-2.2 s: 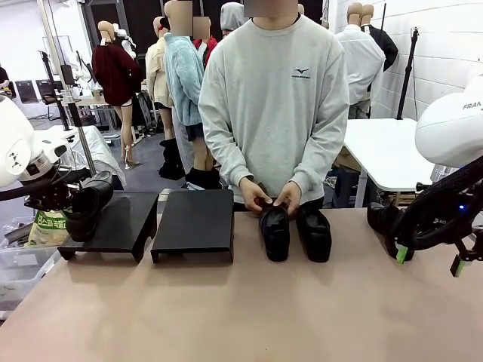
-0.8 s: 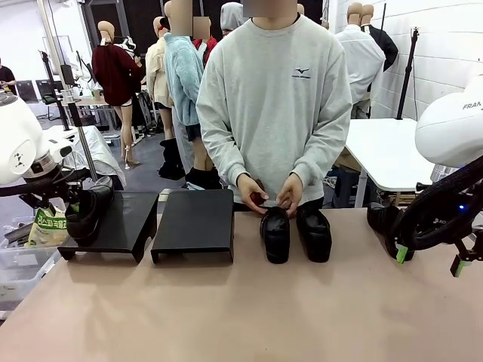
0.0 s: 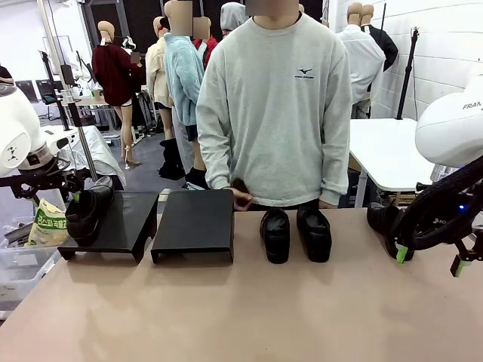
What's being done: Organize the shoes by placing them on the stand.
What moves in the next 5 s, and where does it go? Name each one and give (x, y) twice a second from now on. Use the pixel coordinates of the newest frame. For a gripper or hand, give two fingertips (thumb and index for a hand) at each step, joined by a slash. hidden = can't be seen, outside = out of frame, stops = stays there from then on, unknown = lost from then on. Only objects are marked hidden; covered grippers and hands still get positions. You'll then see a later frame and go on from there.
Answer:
black leather loafer: (315, 234) (315, 234) (315, 234) (315, 234) (315, 234) (315, 234) (315, 234) (315, 233) (315, 229) (309, 208) (302, 182)
red-brown shoe brush: (239, 192) hidden hidden hidden hidden (241, 196) (244, 195) (247, 194) (247, 193) (248, 192) (253, 178)
hand on the left: (251, 198)/(246, 209) outside outside outside outside (246, 198)/(240, 208) (255, 192)/(247, 205) (258, 191)/(250, 204) (258, 191)/(251, 203) (259, 189)/(251, 201) (263, 174)/(258, 186)
hand on the right: (320, 207)/(325, 216) (325, 207)/(329, 216) (323, 208)/(327, 217) (321, 209)/(325, 218) (316, 204)/(321, 213) (312, 199)/(316, 208) (312, 206)/(320, 213) (310, 207)/(320, 213) (308, 200)/(319, 209) (303, 181)/(314, 193) (301, 159)/(308, 173)
robot's left gripper: (76, 199)/(40, 202) (76, 199)/(40, 203) (76, 198)/(40, 202) (87, 153)/(49, 156) (97, 200)/(59, 199) (97, 209)/(60, 205) (109, 249)/(72, 246) (133, 245)/(96, 247) (129, 245)/(92, 246) stops
robot's right gripper: (452, 275)/(401, 262) (452, 275)/(401, 262) (452, 275)/(401, 262) (452, 275)/(401, 262) (452, 275)/(401, 262) (452, 275)/(401, 262) (452, 275)/(401, 262) (452, 274)/(401, 260) (445, 240)/(403, 229) (418, 210)/(382, 202) (398, 213)/(365, 208)

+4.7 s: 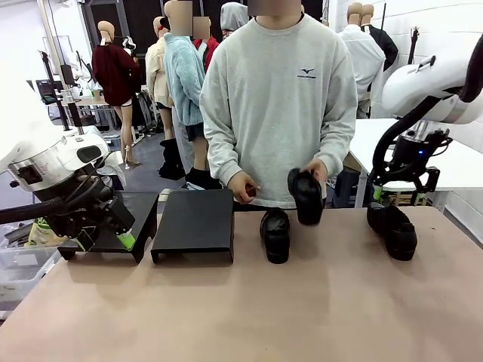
black leather shoe: (392, 230) (392, 230) (392, 230) (392, 230) (392, 230) (392, 230) (391, 230) (391, 230) (412, 226) (422, 224) (401, 222)
black leather loafer: (306, 196) (299, 172) (293, 148) (291, 143) (289, 142) (286, 141) (282, 140) (278, 139) (284, 144) (287, 147) (292, 147)
red-brown shoe brush: (248, 191) (256, 169) (263, 148) (264, 143) (262, 141) (259, 140) (256, 139) (254, 137) (263, 135) (273, 127) (282, 123)
hand on the left: (260, 188)/(252, 200) (266, 164)/(262, 177) (272, 141)/(272, 154) (273, 136)/(273, 149) (271, 135)/(271, 149) (265, 127)/(267, 141) (259, 117)/(263, 132) (252, 106)/(259, 123) (265, 117)/(271, 130) (280, 111)/(286, 126) (295, 105)/(300, 121)
hand on the right: (300, 171)/(312, 183) (301, 152)/(306, 167) (302, 132)/(300, 150) (301, 127)/(298, 146) (299, 127)/(296, 147) (296, 126)/(293, 147) (293, 126)/(290, 147) (290, 125)/(288, 147) (293, 129)/(291, 149) (299, 135)/(285, 151) (306, 141)/(274, 150)
robot's right gripper: (411, 207)/(376, 200) (399, 211)/(366, 206) (401, 209)/(368, 203) (395, 215)/(363, 211) (392, 227)/(360, 224) (390, 234)/(360, 231) (385, 237)/(373, 236) (384, 238)/(382, 238) (397, 230)/(395, 230) (411, 227)/(409, 227) (385, 217)/(384, 217)

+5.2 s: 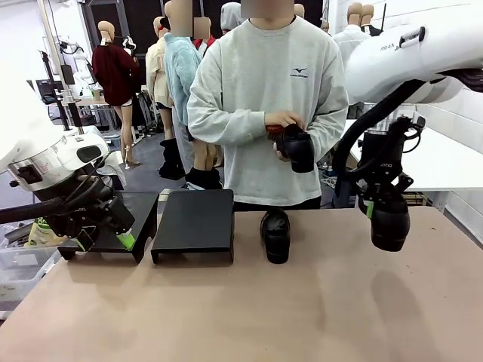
black leather shoe: (385, 219) (378, 223) (340, 232) (309, 229) (297, 241) (258, 270) (241, 288) (227, 298) (225, 310) stops
black leather loafer: (296, 148) (290, 140) (293, 137) (297, 137) (303, 139) (305, 136) (302, 133) (300, 133) (298, 134) (299, 135) (302, 139)
red-brown shoe brush: (282, 129) (287, 114) (285, 121) hidden hidden (287, 139) hidden hidden hidden (278, 142) hidden
hand on the left: (299, 117)/(303, 128) (300, 94)/(306, 115) (291, 110)/(295, 118) outside outside outside outside outside outside outside outside
hand on the right: (306, 140)/(276, 149) (304, 135)/(272, 142) (306, 134)/(276, 141) outside outside (317, 134)/(284, 141) outside outside outside outside outside
robot's right gripper: (373, 217)/(371, 217) (372, 222)/(370, 222) (325, 232)/(323, 232) (297, 233)/(295, 233) (285, 243)/(283, 243) (242, 273)/(240, 273) (223, 289)/(221, 289) (211, 302)/(206, 302) (224, 299)/(196, 299) (233, 283)/(191, 282) (233, 282)/(191, 282)

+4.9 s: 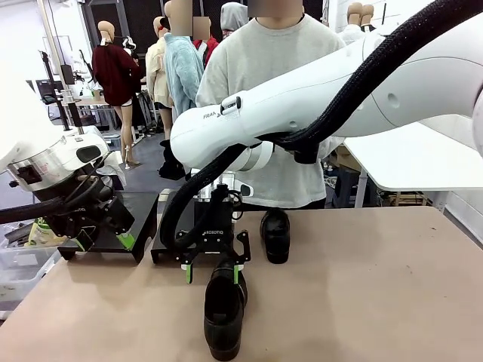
black leather loafer: (303, 139) (298, 138) hidden (296, 136) (294, 133) (292, 131) (293, 139) (292, 135) (293, 136) (299, 138) (295, 138)
red-brown shoe brush: hidden (279, 145) (267, 124) (265, 116) (283, 100) (308, 114) (301, 108) (308, 111) (306, 125) (297, 107) (308, 115)
hand on the left: outside outside (269, 110)/(273, 121) (258, 100)/(271, 114) (286, 86)/(293, 100) (316, 84)/(320, 116) (306, 88)/(313, 115) (314, 83)/(322, 111) (316, 98)/(319, 129) (303, 88)/(310, 110) (315, 90)/(322, 117)
robot's left gripper: (129, 245)/(91, 246) (128, 245)/(91, 246) (128, 245)/(91, 246) (128, 245)/(91, 246) (128, 245)/(91, 246) (128, 245)/(91, 246) (130, 245)/(92, 246) (194, 263)/(149, 274) (203, 257)/(158, 271) (197, 289)/(151, 297) (219, 312)/(174, 324)
robot's right gripper: (233, 282)/(191, 282) (241, 281)/(199, 281) (312, 288)/(270, 290) (375, 315)/(329, 317) (379, 315)/(333, 318) (468, 274)/(419, 276) outside/(444, 257) stops

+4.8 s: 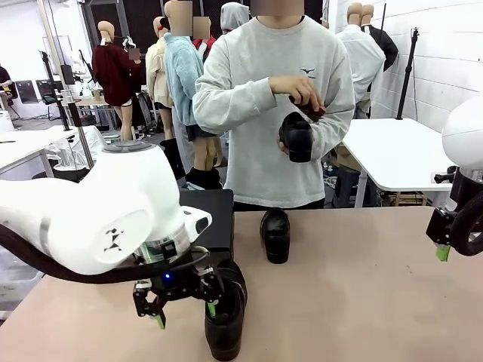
black leather shoe: (225, 310) (225, 310) (225, 310) (225, 310) (225, 310) (225, 310) (234, 284) (188, 255) (178, 242) (166, 224) (145, 195)
black leather loafer: (296, 137) (294, 140) (300, 142) (300, 140) (298, 130) (300, 127) (301, 129) (299, 127) (298, 128) (299, 128) (306, 125)
red-brown shoe brush: (308, 108) (309, 127) (291, 108) (284, 97) (293, 112) (293, 151) (278, 135) (294, 112) (292, 101) (287, 108) (274, 169)
hand on the left: (312, 81)/(322, 106) (318, 102)/(321, 132) (299, 98)/(303, 110) (285, 88)/(293, 99) (297, 102)/(303, 109) (296, 139)/(300, 154) (280, 124)/(282, 136) (294, 100)/(302, 107) (290, 90)/(298, 95) (286, 98)/(292, 104) (279, 161)/(278, 175)
hand on the right: (312, 139)/(279, 142) (312, 141)/(278, 144) (317, 143)/(281, 141) (317, 140)/(281, 139) (313, 134)/(279, 137) (315, 132)/(283, 133) (317, 133)/(285, 134) (315, 131)/(280, 134) (314, 133)/(280, 135) (315, 133)/(280, 135) (321, 130)/(286, 132)
robot's left gripper: (212, 312)/(166, 322) (224, 306)/(181, 318) (224, 302)/(181, 313) (223, 310)/(188, 317) (217, 313)/(201, 316) (210, 315)/(208, 315) (214, 291)/(213, 291) (168, 255)/(167, 255) (162, 259)/(161, 259) (143, 218)/(142, 219) (127, 205)/(126, 205)

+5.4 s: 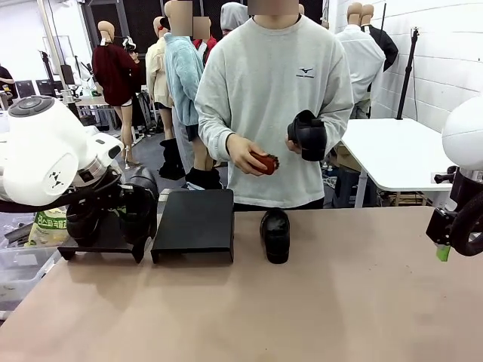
black leather shoe: (138, 205) (131, 205) (132, 206) (131, 207) (126, 208) stops
black leather loafer: (308, 136) (311, 137) (315, 145) (319, 168) (321, 191) (321, 216) (318, 228) (319, 229) stops
hand on the left: (266, 155)/(266, 168) (268, 149)/(268, 163) (272, 156)/(272, 169) (270, 163)/(269, 176) (268, 165)/(266, 178) (268, 164)/(266, 177) (269, 163)/(267, 176) (269, 162)/(268, 175) (268, 162)/(267, 175) stops
hand on the right: (322, 138)/(287, 141) (325, 137)/(290, 140) (327, 140)/(294, 143) (329, 152)/(297, 161) (325, 165)/(300, 180) (317, 191)/(310, 201) (316, 203)/(327, 213) (316, 204)/(327, 213) (319, 204)/(328, 213) (321, 205)/(329, 213) (326, 208)/(331, 216)
robot's left gripper: (123, 212)/(122, 212) (115, 211)/(114, 211) (113, 212)/(112, 212) (112, 215)/(111, 215) (108, 213)/(107, 213) (108, 210)/(99, 211) (117, 202)/(93, 205) (119, 198)/(86, 201) stops

